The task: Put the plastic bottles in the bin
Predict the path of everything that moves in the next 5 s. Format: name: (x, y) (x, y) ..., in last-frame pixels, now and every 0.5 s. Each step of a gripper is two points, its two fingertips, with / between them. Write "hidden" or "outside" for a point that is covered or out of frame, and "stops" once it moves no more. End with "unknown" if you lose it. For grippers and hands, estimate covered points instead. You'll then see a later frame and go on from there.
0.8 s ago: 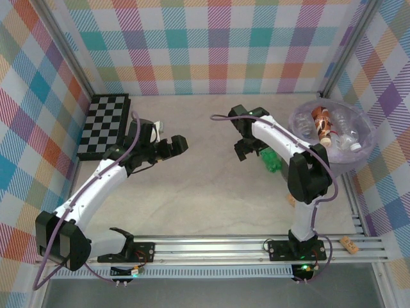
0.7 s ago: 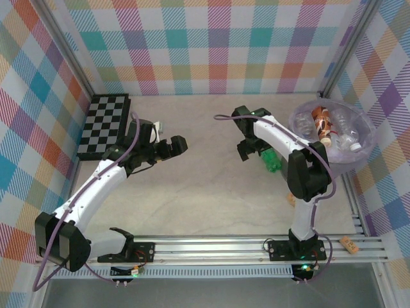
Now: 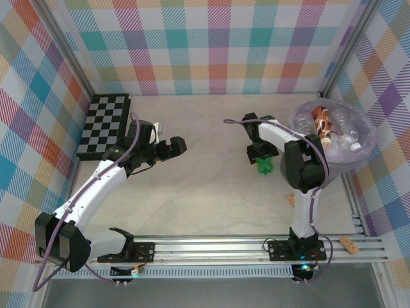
green plastic bottle: (263, 158) (258, 144) (305, 114) (347, 129) (342, 133) (337, 135) (324, 130) (281, 121) (265, 118) (256, 117) (247, 116)
gray bin with plastic liner: (325, 145) (325, 145) (325, 145) (325, 145) (325, 145) (324, 145) (312, 142) (271, 132) (255, 130) (246, 130) (237, 130)
orange-brown labeled bottle: (322, 125) (322, 125) (322, 125) (322, 125) (321, 124) (320, 124) (307, 122) (262, 114) (245, 113) (236, 113) (226, 114)
clear plastic bottle: (305, 126) (305, 126) (305, 126) (305, 126) (305, 126) (304, 125) (291, 123) (249, 119) (233, 119) (224, 120) (215, 122)
clear bottle with white cap: (345, 129) (345, 129) (345, 129) (345, 129) (345, 129) (344, 129) (331, 125) (286, 114) (270, 111) (262, 111) (253, 110)
robot's left gripper: (165, 154)/(183, 147) (165, 156)/(184, 148) (165, 155)/(184, 148) (170, 147)/(189, 140) (171, 148)/(189, 140) (173, 148)/(191, 140) (174, 148)/(192, 141) (172, 147)/(190, 139) (144, 146)/(161, 135) (138, 146)/(158, 137) (110, 155)/(132, 146)
robot's right gripper: (257, 162)/(271, 157) (249, 146)/(262, 143) (316, 96)/(333, 98) (339, 129)/(353, 135) (343, 112)/(368, 122) (335, 124)/(351, 131) (320, 121)/(334, 126) (275, 109)/(287, 111) (233, 109)/(247, 110) (243, 101)/(263, 100) (297, 116)/(321, 124)

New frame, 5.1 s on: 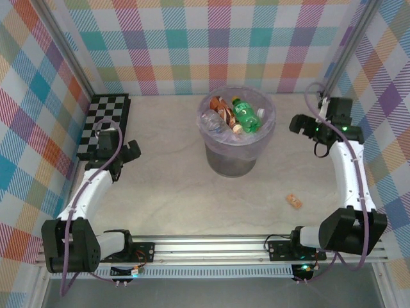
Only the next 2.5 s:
robot's left gripper: (109, 156)/(132, 147) (114, 158)/(135, 150) (117, 154)/(138, 147) (119, 153)/(139, 147) (128, 153)/(149, 150) (126, 153)/(147, 150)
robot's right gripper: (296, 125)/(319, 133) (283, 152)/(302, 160) (273, 144)/(294, 147) stops

